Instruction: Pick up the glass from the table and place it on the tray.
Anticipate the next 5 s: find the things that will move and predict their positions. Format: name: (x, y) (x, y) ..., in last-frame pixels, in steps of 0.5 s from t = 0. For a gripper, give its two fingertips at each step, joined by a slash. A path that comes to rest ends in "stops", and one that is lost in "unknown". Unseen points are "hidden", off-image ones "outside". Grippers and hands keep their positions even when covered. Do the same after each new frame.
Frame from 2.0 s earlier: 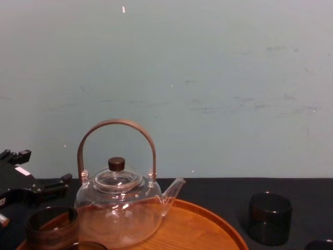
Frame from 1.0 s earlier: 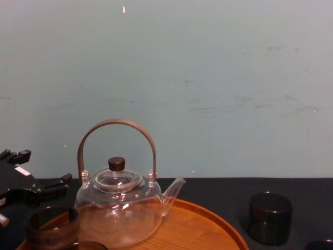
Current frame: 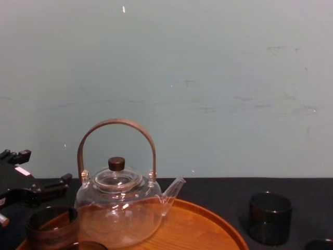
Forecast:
smoky glass cup: (322, 246) (321, 245) (305, 232) (247, 216) (200, 230) (185, 242) (180, 249) hidden hidden hidden hidden
right gripper: outside outside (294, 227)/(315, 200) (242, 215)/(263, 187) (191, 234)/(214, 203) (176, 245)/(198, 229) (169, 249)/(192, 249) (166, 249)/(193, 249) (168, 249)/(194, 248) (186, 249)/(212, 244) (232, 244)/(256, 229)

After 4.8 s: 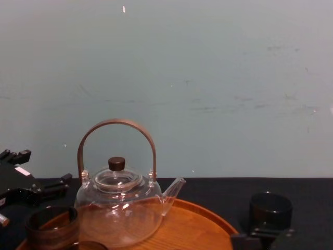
smoky glass cup: (270, 218) (270, 218) (270, 218) (270, 218) (270, 218) (270, 218) (270, 218) (270, 218) (269, 218) (269, 218) (271, 211)
right gripper: (208, 249)/(234, 242) (268, 235)/(290, 211) (295, 224)/(319, 199) (300, 217)/(329, 200) (287, 214)/(319, 199) (269, 214)/(302, 199) (258, 214)/(291, 198) (255, 213)/(287, 198) (254, 213)/(286, 199) (253, 213)/(284, 199) (256, 205)/(287, 192)

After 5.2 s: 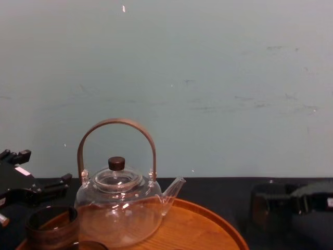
smoky glass cup: (272, 208) (271, 166) (244, 183) (217, 200) (201, 219) (202, 231) (203, 235) stops
right gripper: (257, 202)/(288, 189) (261, 159)/(289, 145) (234, 177)/(261, 161) (207, 196)/(233, 176) (190, 216)/(216, 194) (190, 231)/(217, 208) (190, 233)/(218, 210) (189, 234)/(220, 209) (200, 234)/(228, 208) (235, 221)/(262, 197) (283, 193)/(312, 173)

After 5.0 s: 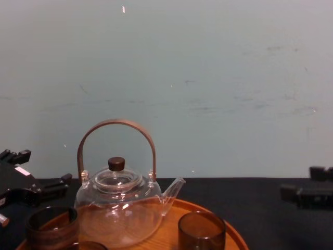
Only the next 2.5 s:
right gripper: (283, 193)/(312, 173) (286, 195)/(319, 178) (289, 197)/(325, 183) (291, 198)/(329, 186) stops

